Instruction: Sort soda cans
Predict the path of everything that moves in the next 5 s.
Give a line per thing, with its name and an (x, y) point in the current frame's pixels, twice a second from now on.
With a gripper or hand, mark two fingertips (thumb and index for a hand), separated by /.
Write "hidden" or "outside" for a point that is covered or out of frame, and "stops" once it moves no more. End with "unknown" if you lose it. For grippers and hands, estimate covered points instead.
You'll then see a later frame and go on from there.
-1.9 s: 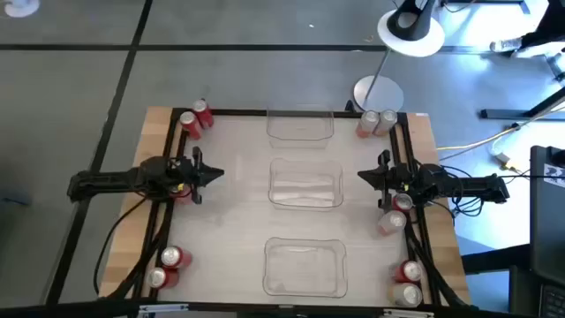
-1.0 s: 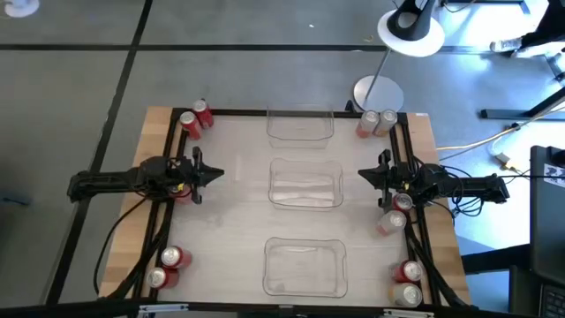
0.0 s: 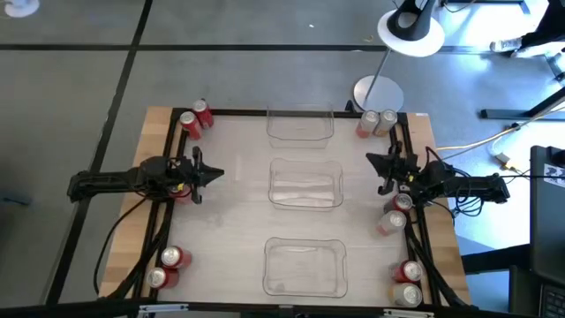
silver and pink can: (366, 124) (366, 124) (366, 124) (366, 124) (366, 124) (366, 124) (366, 124) (366, 124) (366, 123) (365, 118) (355, 103)
robot's left gripper: (224, 172)/(224, 173) (211, 152)/(211, 153) (206, 140)/(206, 141) (209, 138)/(209, 139) (209, 138)/(209, 139) (212, 140)/(212, 141) stops
robot's right gripper: (366, 155)/(366, 155) (376, 136)/(376, 136) (389, 105)/(389, 105) (379, 83)/(379, 82) (375, 93)/(376, 91) (366, 116)/(380, 102) (365, 119)/(379, 104) (364, 125)/(376, 110) (362, 131)/(374, 118) (364, 125)/(373, 114) (357, 104)/(368, 94)

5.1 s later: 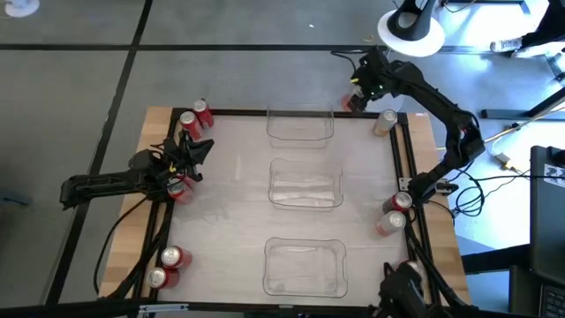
silver and pink can: (352, 99) (320, 106) (320, 113) (320, 118) stops
hand on the right: outside (367, 316)/(378, 304) (358, 307)/(368, 294) (351, 300)/(361, 285) (347, 296)/(359, 281) (346, 296)/(360, 279) outside outside outside outside outside
robot's right gripper: (352, 103)/(363, 92) (324, 109)/(332, 96) (317, 113)/(325, 100) (322, 121)/(329, 109) (319, 124)/(328, 109) (326, 123)/(334, 107) (347, 129)/(357, 111) (361, 158)/(372, 141) (373, 191)/(385, 176) (385, 214)/(402, 201) (385, 226)/(403, 215)

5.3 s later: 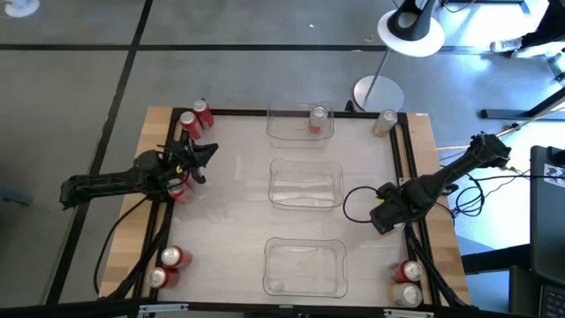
silver and pink can: (391, 223) (391, 223) (389, 222) (376, 216) (353, 187) (336, 145) (326, 125) (320, 122) (318, 127) (318, 130) (317, 132)
robot's right gripper: (386, 224)/(404, 213) (380, 230)/(397, 219) (381, 230)/(394, 221) (370, 227)/(382, 217) (353, 200)/(362, 187) (336, 148)/(346, 135) (325, 126)/(335, 114) (322, 127)/(331, 116) (320, 133)/(329, 122) (319, 140)/(328, 128) (318, 140)/(328, 127)

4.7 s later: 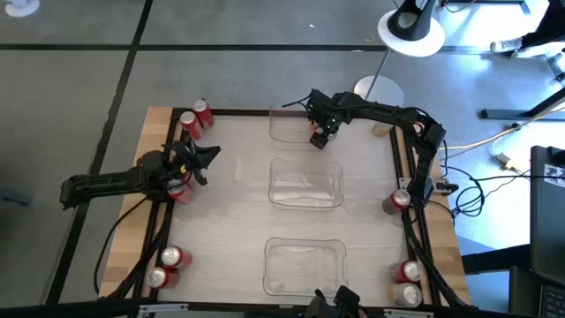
hand on the right: (349, 316)/(359, 308) outside outside outside outside outside (425, 307)/(442, 298) (422, 307)/(439, 298) (420, 307)/(436, 298) (419, 306)/(434, 297) (413, 304)/(428, 294)
robot's right gripper: (318, 141)/(327, 128) (317, 136)/(327, 122) (340, 125)/(352, 111) (373, 103)/(390, 93) (379, 101)/(397, 93) (376, 108)/(393, 100) (380, 115)/(396, 104) (380, 120)/(395, 108) (382, 126)/(396, 114) (379, 127)/(393, 114) (376, 129)/(388, 115)

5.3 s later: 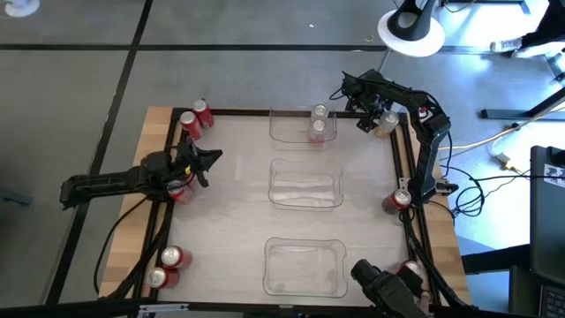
silver and orange can: (386, 125) (386, 126) (387, 126) (387, 127) (381, 123) (364, 111) (347, 100) (329, 101) (310, 111) (291, 121) (289, 118)
hand on the right: (410, 303)/(425, 292) (415, 306)/(431, 296) (419, 308)/(436, 299) (419, 308)/(435, 298) (416, 308)/(432, 298) (411, 310)/(425, 300) (405, 313)/(418, 301) outside outside outside outside
robot's left gripper: (222, 152)/(222, 152) (222, 152)/(222, 152) (222, 153)/(223, 153) (223, 153)/(223, 154) (223, 153)/(223, 154) (222, 152)/(223, 153) (221, 150)/(221, 151) (223, 142)/(223, 142) (257, 128)/(257, 128) (277, 125)/(277, 125) (280, 125)/(280, 125)
robot's right gripper: (374, 129)/(385, 115) (377, 128)/(389, 114) (381, 127)/(393, 113) (388, 133)/(397, 118) (389, 135)/(396, 121) (383, 126)/(391, 114) (367, 107)/(376, 95) (334, 105)/(342, 91) (314, 120)/(320, 105) (305, 126)/(309, 110) (297, 121)/(301, 106)

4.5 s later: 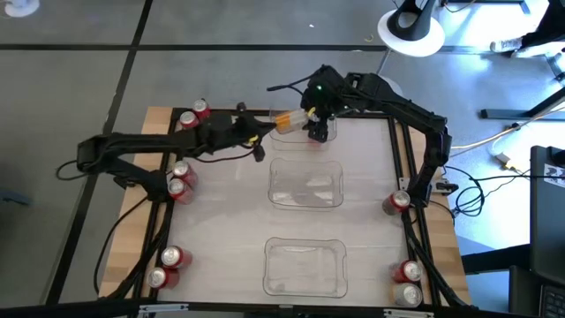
hand on the right: outside outside (325, 316)/(337, 307) (327, 305)/(338, 293) (326, 297)/(337, 283) (323, 295)/(334, 279) (330, 304)/(344, 286) outside outside outside outside
robot's left gripper: (277, 125)/(277, 125) (280, 125)/(280, 125) (273, 127)/(274, 128) (268, 130)/(268, 131) (269, 131)/(269, 132) (269, 131)/(269, 131) (269, 131)/(269, 131) (269, 132)/(269, 132) (269, 134)/(269, 134) (267, 138)/(267, 138) (270, 140)/(270, 140)
robot's right gripper: (305, 126)/(309, 110) (297, 121)/(301, 106) (294, 120)/(298, 106) (304, 114)/(309, 101) (305, 121)/(310, 109) (303, 123)/(309, 107) (304, 119)/(311, 103) (324, 142)/(330, 123) (337, 185)/(341, 163) (336, 184)/(341, 161) (338, 190)/(341, 166)

